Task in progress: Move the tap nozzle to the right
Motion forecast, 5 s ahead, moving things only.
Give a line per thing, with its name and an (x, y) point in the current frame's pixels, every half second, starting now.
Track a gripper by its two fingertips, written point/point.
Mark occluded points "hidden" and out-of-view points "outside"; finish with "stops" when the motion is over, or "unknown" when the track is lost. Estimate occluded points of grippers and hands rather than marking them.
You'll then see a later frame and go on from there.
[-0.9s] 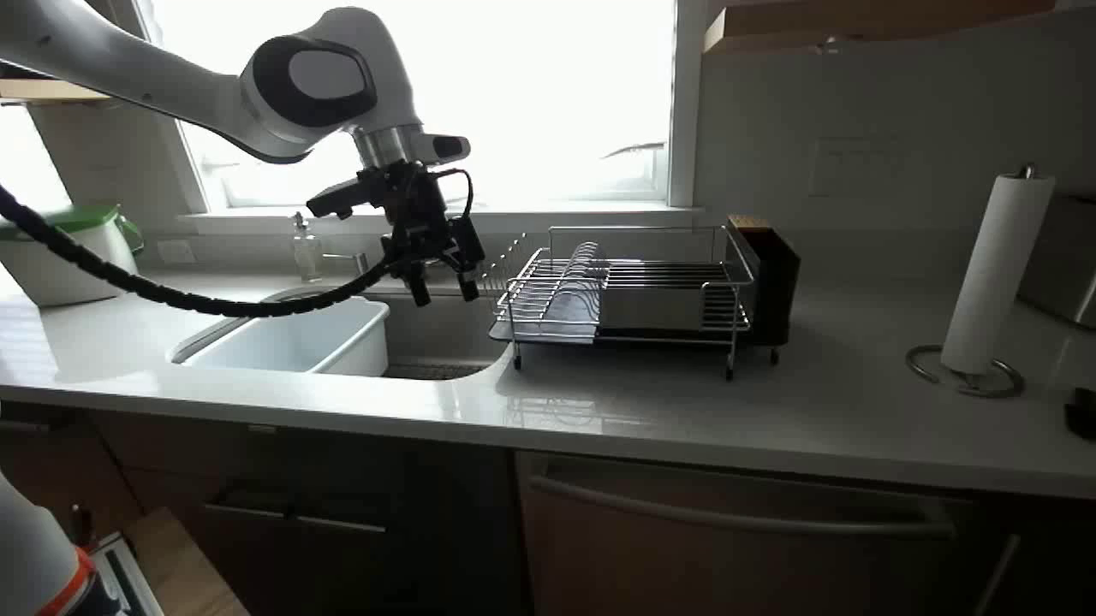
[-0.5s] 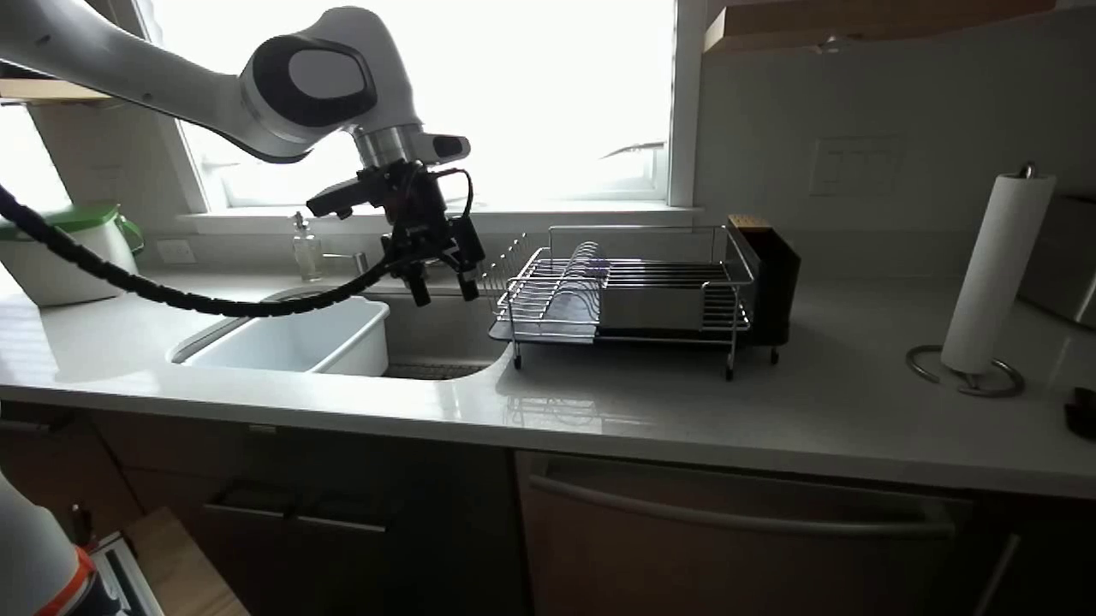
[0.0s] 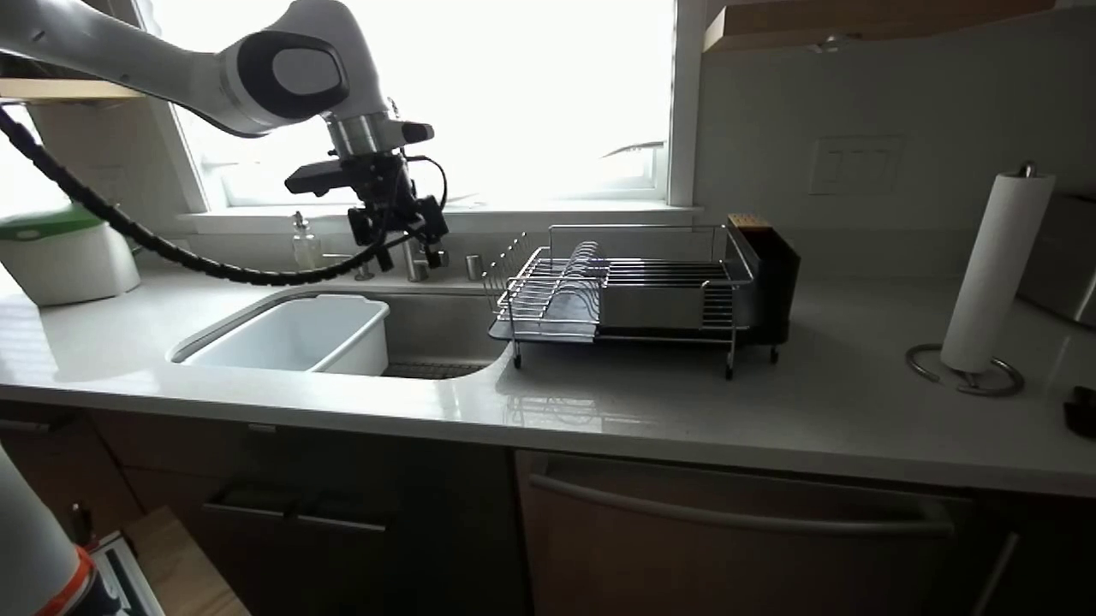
gripper: (438, 269)/(393, 274) (371, 226)/(326, 224) (379, 223)/(358, 223) (384, 215)/(384, 215) (400, 210)/(399, 211) (413, 209)/(412, 209) (424, 205)/(424, 205) (435, 197)/(435, 197) (444, 196)/(444, 196) (442, 226)/(442, 226) (407, 238)/(400, 239)

